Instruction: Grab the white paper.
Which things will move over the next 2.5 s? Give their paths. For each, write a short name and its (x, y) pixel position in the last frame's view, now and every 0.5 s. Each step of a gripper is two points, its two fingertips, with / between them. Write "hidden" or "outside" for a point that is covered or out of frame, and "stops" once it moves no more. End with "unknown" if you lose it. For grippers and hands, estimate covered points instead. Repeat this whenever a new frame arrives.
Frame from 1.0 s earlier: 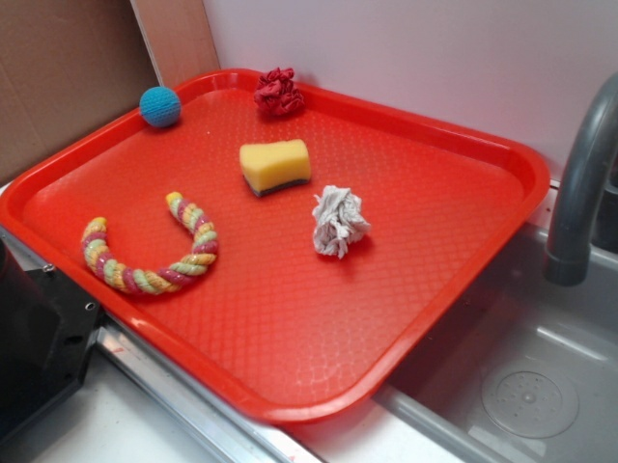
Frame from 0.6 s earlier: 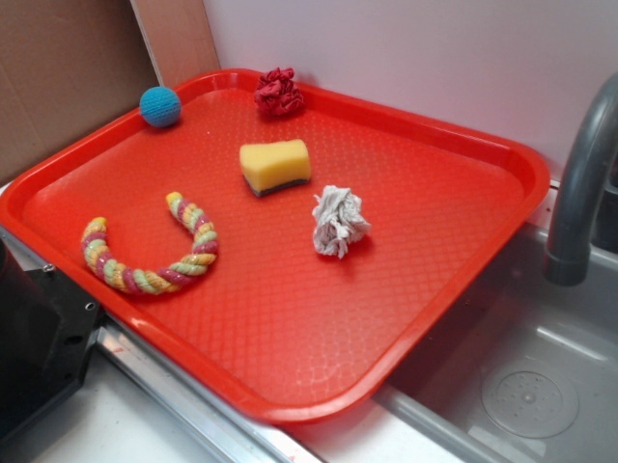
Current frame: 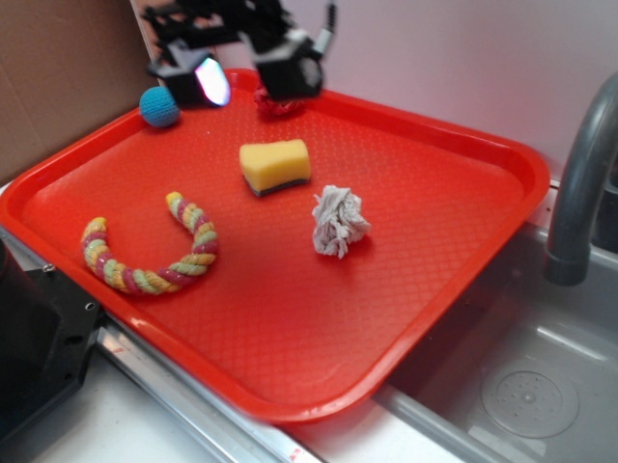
robot's right gripper: (223, 111)/(296, 102) (304, 196)/(381, 212) (299, 213)/(371, 228) (283, 225)/(325, 235) (206, 100)/(231, 104) outside

